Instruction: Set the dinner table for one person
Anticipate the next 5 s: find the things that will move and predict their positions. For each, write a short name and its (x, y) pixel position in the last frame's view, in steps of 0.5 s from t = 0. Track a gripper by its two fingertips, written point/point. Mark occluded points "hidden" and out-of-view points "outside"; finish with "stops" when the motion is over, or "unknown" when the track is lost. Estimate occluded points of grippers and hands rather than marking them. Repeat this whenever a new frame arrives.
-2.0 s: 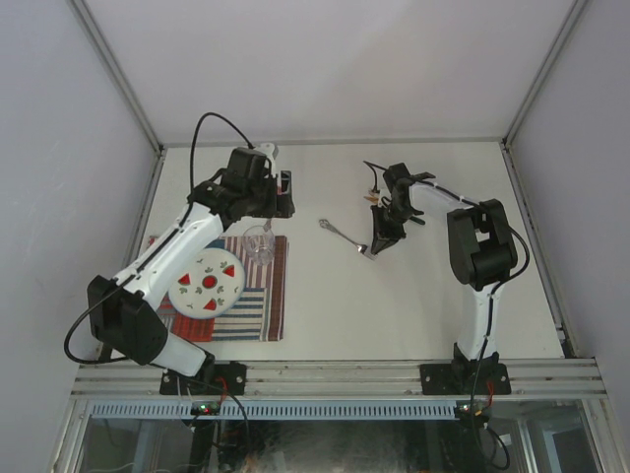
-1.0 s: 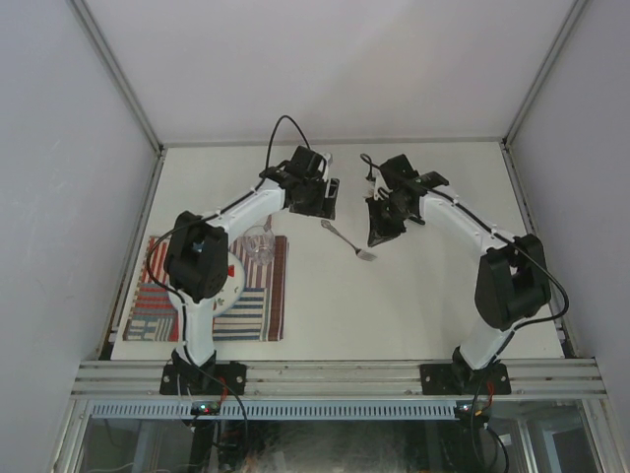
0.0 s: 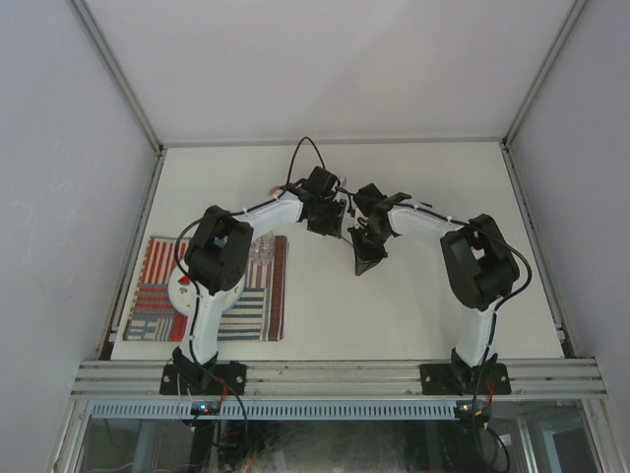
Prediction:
silver fork: (348, 240) (350, 239) (353, 231) (355, 218) (352, 208) (342, 206) stops
robot's left gripper: (328, 234)/(341, 237) (326, 241)/(338, 243) (319, 245)/(333, 248) (315, 242)/(329, 245) (314, 233)/(328, 236) (309, 230)/(324, 233) (309, 229)/(324, 232) (316, 203)/(336, 205) (322, 223)/(340, 225) (333, 209)/(351, 209) (334, 211)/(346, 211)
robot's right gripper: (356, 273)/(357, 273) (366, 268)/(366, 268) (383, 243)/(384, 243) (382, 213)/(383, 213) (370, 196)/(370, 196) (349, 193)/(349, 193) (339, 196)/(340, 196) (372, 177)/(384, 181) (405, 216)/(419, 218) (413, 219)/(427, 221) (413, 224)/(425, 226)

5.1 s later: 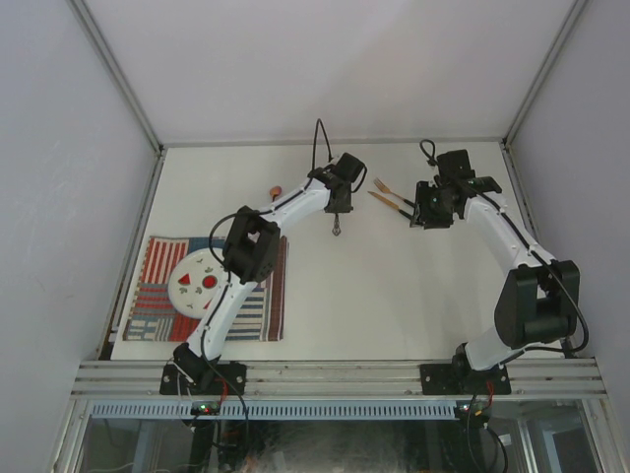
silver fork: (338, 205) (335, 202) (320, 200) (297, 208) (277, 212) (281, 211) (283, 219) (283, 233) (280, 235) (282, 235) (297, 240)
robot's left gripper: (337, 211)/(342, 211) (336, 211)/(336, 211) (324, 191)/(324, 191) (283, 207)/(283, 207) (268, 210)/(268, 210) (289, 203)/(289, 203) (284, 214)/(290, 214) (285, 228)/(291, 228) (278, 224)/(284, 224) (285, 223)/(290, 223) (317, 224)/(322, 224)
robot's right gripper: (412, 224)/(424, 226) (412, 225)/(422, 226) (402, 228)/(410, 229) (395, 227)/(400, 228) (401, 215)/(408, 216) (394, 214)/(402, 215) (396, 226)/(404, 227) (396, 235)/(405, 235) (394, 237)/(402, 238) (395, 239)/(403, 239) (399, 243)/(408, 242)

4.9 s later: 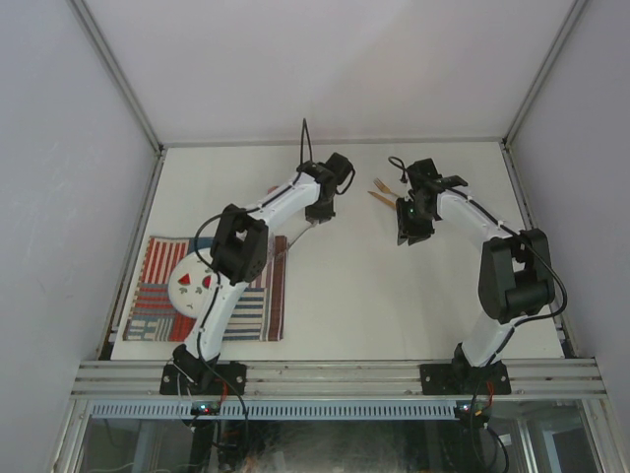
silver fork: (296, 239) (306, 243) (306, 240) (307, 239) (308, 239) (309, 240) (310, 241) (308, 237) (302, 223) (294, 215) (286, 206)
robot's left gripper: (314, 222)/(319, 222) (320, 237)/(324, 237) (312, 236)/(322, 238) (297, 229)/(306, 232) (302, 238)/(310, 241) (308, 241)/(317, 244) (315, 234)/(321, 237) (316, 232)/(316, 232) (310, 212)/(310, 212) (292, 204)/(292, 204) (288, 199)/(288, 199)
robot's right gripper: (399, 243)/(408, 243) (400, 242)/(408, 242) (400, 243)/(409, 242) (392, 245)/(400, 245) (386, 247)/(395, 247) (381, 251)/(389, 250) (382, 250)/(390, 249) (382, 250)/(390, 249) (378, 248)/(387, 247) (375, 245)/(383, 244) (376, 244)/(384, 243)

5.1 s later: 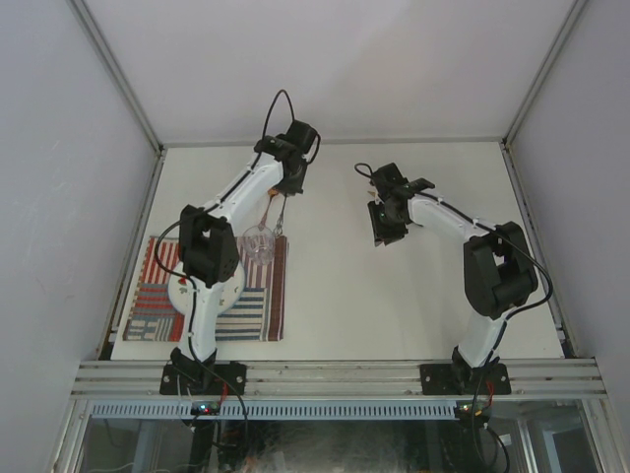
silver fork: (285, 205) (285, 200) (264, 192) (224, 216) (211, 246) (199, 273) (187, 282) (170, 286) (163, 289) (162, 291) (161, 294)
robot's left gripper: (288, 194)/(288, 194) (288, 186)/(288, 186) (267, 172)/(267, 172) (226, 201)/(226, 201) (208, 227)/(208, 227) (197, 263)/(197, 263) (183, 274)/(183, 274) (165, 275)/(165, 275) (156, 279)/(156, 279) (156, 284)/(156, 284) (151, 285)/(160, 281)
robot's right gripper: (377, 244)/(384, 243) (377, 243)/(384, 242) (373, 239)/(380, 238) (370, 238)/(377, 237) (365, 238)/(372, 237) (360, 236)/(366, 235) (355, 240)/(361, 239) (350, 240)/(356, 239) (354, 239)/(360, 239) (343, 228)/(349, 227) (341, 231)/(350, 231)

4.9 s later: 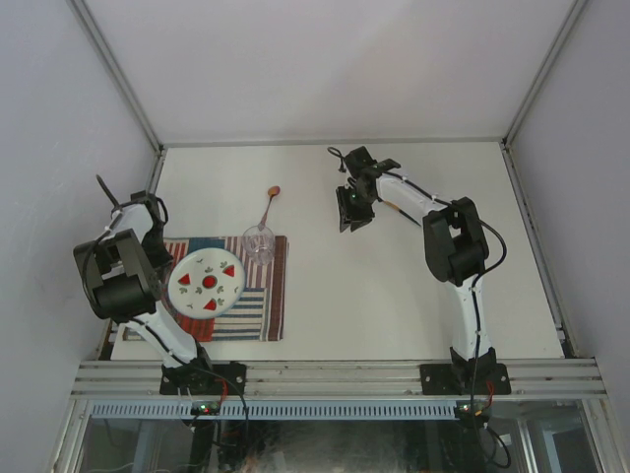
robot's left gripper: (151, 285)/(160, 282) (142, 276)/(163, 265) (156, 283)/(190, 268) (161, 273)/(192, 252) (184, 276)/(205, 250) (170, 272)/(193, 244) (175, 264)/(200, 239) (182, 253)/(208, 230) (185, 247)/(211, 224) (198, 234)/(201, 230) (158, 260)/(158, 260)
robot's right gripper: (341, 230)/(350, 230) (330, 228)/(346, 225) (290, 228)/(307, 222) (265, 220)/(284, 214) (210, 237)/(237, 228) (186, 240)/(219, 227) (189, 223)/(223, 211) (200, 211)/(234, 201) (182, 214)/(218, 203) (161, 240)/(201, 223) (250, 214)/(290, 206)

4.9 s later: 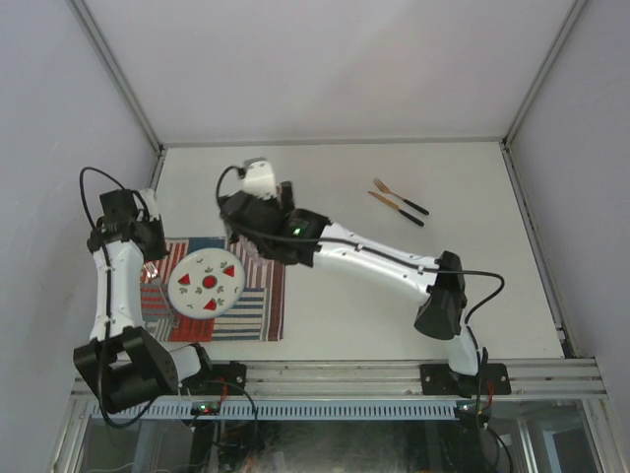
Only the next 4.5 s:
robot's left gripper: (163, 255)/(163, 255) (143, 299)/(147, 298) (149, 308)/(162, 303) (156, 303)/(165, 299) (157, 290)/(166, 286) (165, 287)/(173, 283) (158, 285)/(166, 280) (155, 288)/(162, 284) (159, 289)/(166, 284) (163, 285)/(163, 285)
robot's right gripper: (236, 222)/(276, 212) (268, 212)/(308, 205) (273, 219)/(312, 210) (275, 222)/(313, 212) (273, 221)/(310, 210) (271, 224)/(307, 213) (269, 224)/(305, 213) stops

